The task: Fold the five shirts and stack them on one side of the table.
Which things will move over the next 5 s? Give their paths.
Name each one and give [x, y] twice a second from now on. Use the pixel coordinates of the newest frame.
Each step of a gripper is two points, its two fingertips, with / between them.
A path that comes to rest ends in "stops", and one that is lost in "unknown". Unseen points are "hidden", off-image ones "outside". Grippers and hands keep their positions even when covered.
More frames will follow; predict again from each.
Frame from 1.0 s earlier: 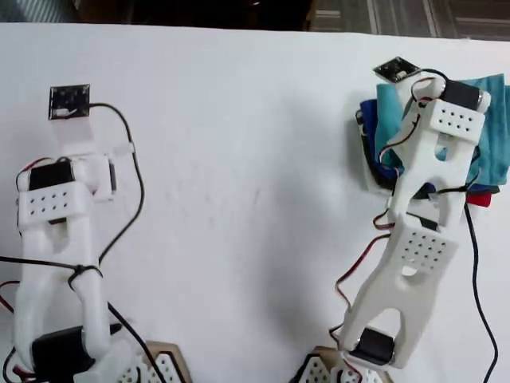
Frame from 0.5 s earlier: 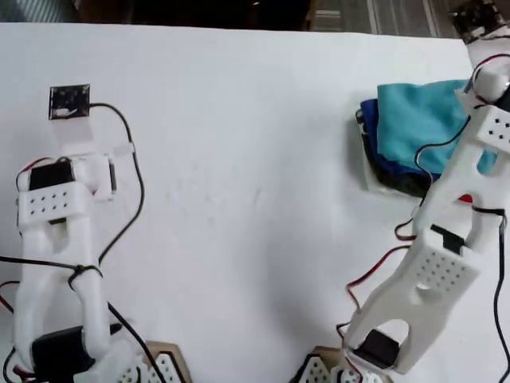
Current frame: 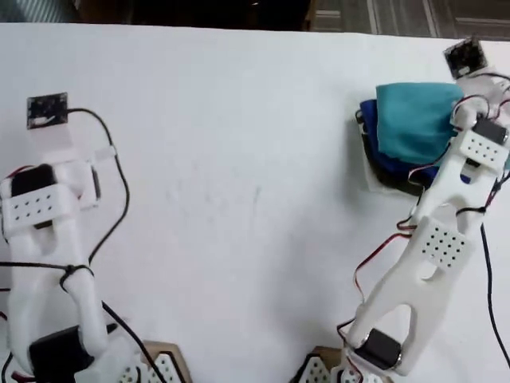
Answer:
left gripper: [83, 190]/[72, 191] [74, 192]/[63, 194] [83, 211]/[72, 212] [102, 239]/[91, 238] [112, 253]/[100, 253] [117, 261]/[106, 261] [124, 268]/[113, 269] [137, 276]/[126, 275] [141, 283]/[130, 282] stops
right gripper: [473, 113]/[483, 109] [488, 106]/[498, 102] [484, 100]/[495, 97] [446, 132]/[459, 133] [407, 183]/[419, 184] [374, 227]/[385, 227] [346, 265]/[357, 263] [340, 275]/[351, 274] [335, 283]/[347, 282] stops

